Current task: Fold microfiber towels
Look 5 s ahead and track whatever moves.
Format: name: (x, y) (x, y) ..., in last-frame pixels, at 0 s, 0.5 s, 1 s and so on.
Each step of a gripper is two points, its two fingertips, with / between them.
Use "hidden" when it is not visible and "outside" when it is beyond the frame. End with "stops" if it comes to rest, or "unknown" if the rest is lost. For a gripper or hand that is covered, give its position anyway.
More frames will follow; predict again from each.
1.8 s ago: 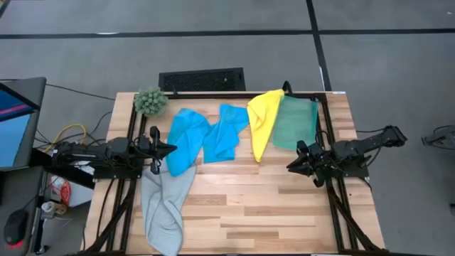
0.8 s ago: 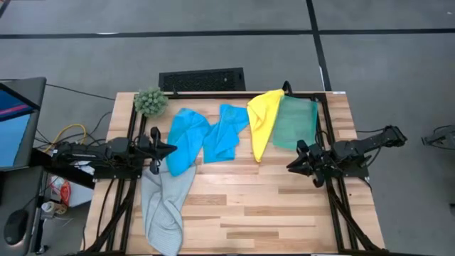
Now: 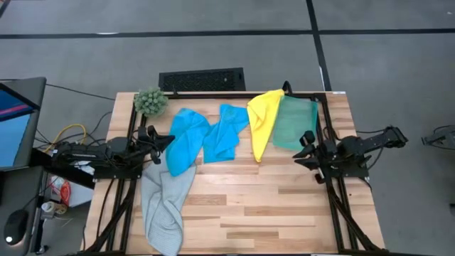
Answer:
blue microfiber towel: (186, 139) (186, 139) (186, 139) (186, 139) (186, 139) (186, 139) (186, 139) (186, 139) (186, 139) (186, 144) (186, 150)
robot's left gripper: (175, 137)/(175, 137) (174, 134)/(174, 134) (171, 132)/(171, 138) (179, 148)/(180, 157) (182, 166)/(182, 174) (172, 170)/(172, 178) (172, 170)/(172, 179) (172, 171)/(172, 180) (173, 170)/(173, 179) (173, 171)/(173, 173) (188, 175)/(188, 175)
robot's right gripper: (294, 161)/(292, 156) (294, 149)/(293, 145) (297, 129)/(297, 125) (276, 135)/(278, 130) (269, 142)/(271, 135) (269, 145)/(271, 136) (268, 147)/(270, 138) (268, 147)/(270, 138) (268, 147)/(270, 138) (268, 147)/(270, 138) (260, 146)/(262, 138)

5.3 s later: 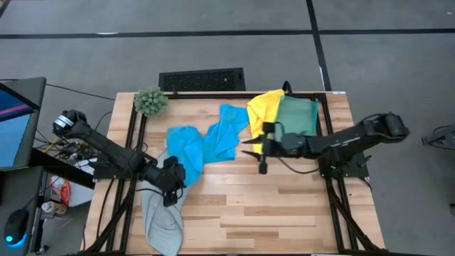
blue microfiber towel: (186, 153) (183, 160) (182, 165) (182, 165) (182, 165) (182, 165) (182, 165) (187, 162) (201, 158) (221, 154) (228, 144)
robot's left gripper: (186, 187)/(186, 188) (177, 205)/(177, 205) (174, 209)/(174, 209) (174, 209)/(174, 209) (174, 209)/(174, 209) (174, 209)/(174, 209) (174, 209)/(174, 209) (179, 202)/(179, 202) (190, 191)/(190, 191) (193, 170)/(193, 170) (198, 137)/(198, 137)
robot's right gripper: (239, 151)/(240, 143) (201, 161)/(198, 152) (184, 163)/(180, 155) (183, 162)/(179, 154) (184, 163)/(180, 155) (188, 165)/(184, 158) (186, 165)/(186, 164) (195, 158)/(195, 158) (218, 152)/(217, 151) (237, 154)/(237, 154) (257, 126)/(258, 126)

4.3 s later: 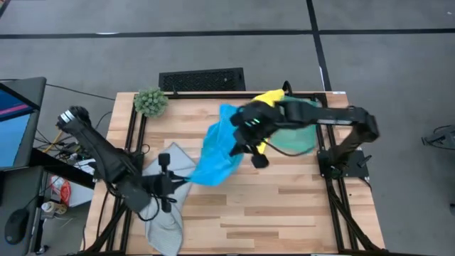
blue microfiber towel: (218, 157) (225, 148) (231, 134) (226, 146) (222, 168) (225, 188) (227, 200) (227, 205) (227, 203) (227, 201) (227, 199)
robot's left gripper: (191, 178)/(191, 178) (199, 157)/(199, 157) (192, 108)/(192, 108) (188, 133)/(188, 133) (182, 185)/(182, 185) (186, 216)/(186, 216) (186, 232)/(186, 232) (188, 230)/(188, 230) (195, 204)/(195, 204) (199, 194)/(199, 194) (197, 191)/(197, 191)
robot's right gripper: (232, 157)/(232, 156) (249, 141)/(249, 140) (267, 103)/(267, 103) (259, 134)/(259, 133) (253, 181)/(253, 181) (253, 211)/(254, 210) (254, 226)/(255, 226) (258, 222)/(258, 221) (251, 204)/(251, 203) (253, 197)/(254, 196) (254, 189)/(255, 188)

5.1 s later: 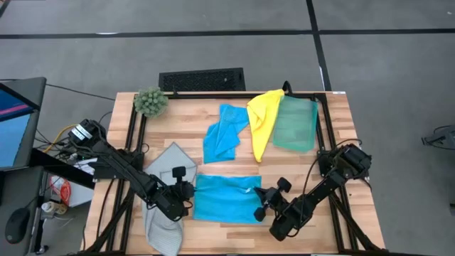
robot's left gripper: (197, 189)/(197, 189) (197, 182)/(198, 183) (201, 179)/(202, 187) (198, 207)/(197, 215) (197, 214)/(195, 221) (197, 217)/(194, 224) (196, 216)/(194, 223) (196, 216)/(194, 223) (197, 215)/(195, 222) (197, 216)/(197, 216) (201, 212)/(201, 212)
robot's right gripper: (254, 188)/(255, 187) (253, 185)/(255, 183) (259, 181)/(263, 177) (259, 203)/(264, 194) (250, 220)/(252, 211) (253, 222)/(255, 214) (254, 224)/(255, 215) (253, 224)/(255, 215) (255, 224)/(257, 216) (256, 221)/(257, 220) (256, 204)/(257, 203)

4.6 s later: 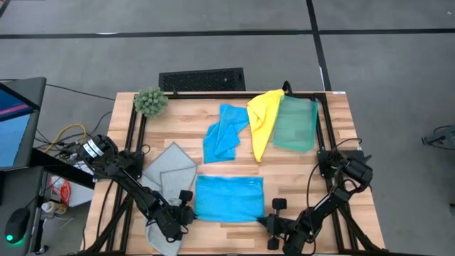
blue microfiber towel: (229, 198) (229, 194) (229, 189) (230, 185) stops
robot's left gripper: (198, 218)/(198, 218) (201, 207)/(201, 207) (202, 189)/(202, 189) (202, 185)/(202, 186) (199, 179)/(201, 186) (207, 182)/(209, 190) (212, 183)/(214, 191) (206, 176)/(208, 183) (203, 170)/(205, 177) (209, 170)/(212, 178) (205, 187)/(206, 190)
robot's right gripper: (257, 220)/(257, 219) (255, 199)/(256, 198) (255, 184)/(256, 182) (255, 180)/(257, 177) (254, 180)/(258, 174) (253, 175)/(258, 168) (252, 177)/(257, 170) (252, 173)/(257, 168) stops

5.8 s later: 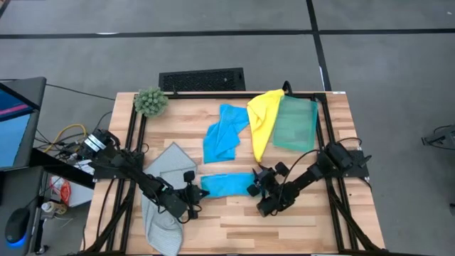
blue microfiber towel: (232, 184) (232, 186) (232, 188) (233, 188) (234, 187) (235, 186) (235, 186) (233, 193) stops
robot's left gripper: (210, 192)/(210, 192) (206, 190)/(206, 191) (206, 184)/(207, 192) (206, 171)/(208, 176) (208, 171)/(209, 173) (208, 171)/(209, 173) (213, 176)/(214, 178) (209, 186)/(209, 188) (212, 177)/(212, 179) (215, 175)/(215, 178) (217, 178)/(217, 180)
robot's right gripper: (253, 169)/(259, 165) (254, 179)/(260, 175) (255, 180)/(260, 175) (255, 180)/(260, 175) (257, 179)/(263, 174) (262, 187)/(270, 183) (258, 186)/(262, 179) (257, 198)/(260, 195) (247, 206)/(249, 201) (228, 174)/(230, 169) (225, 168)/(226, 164)

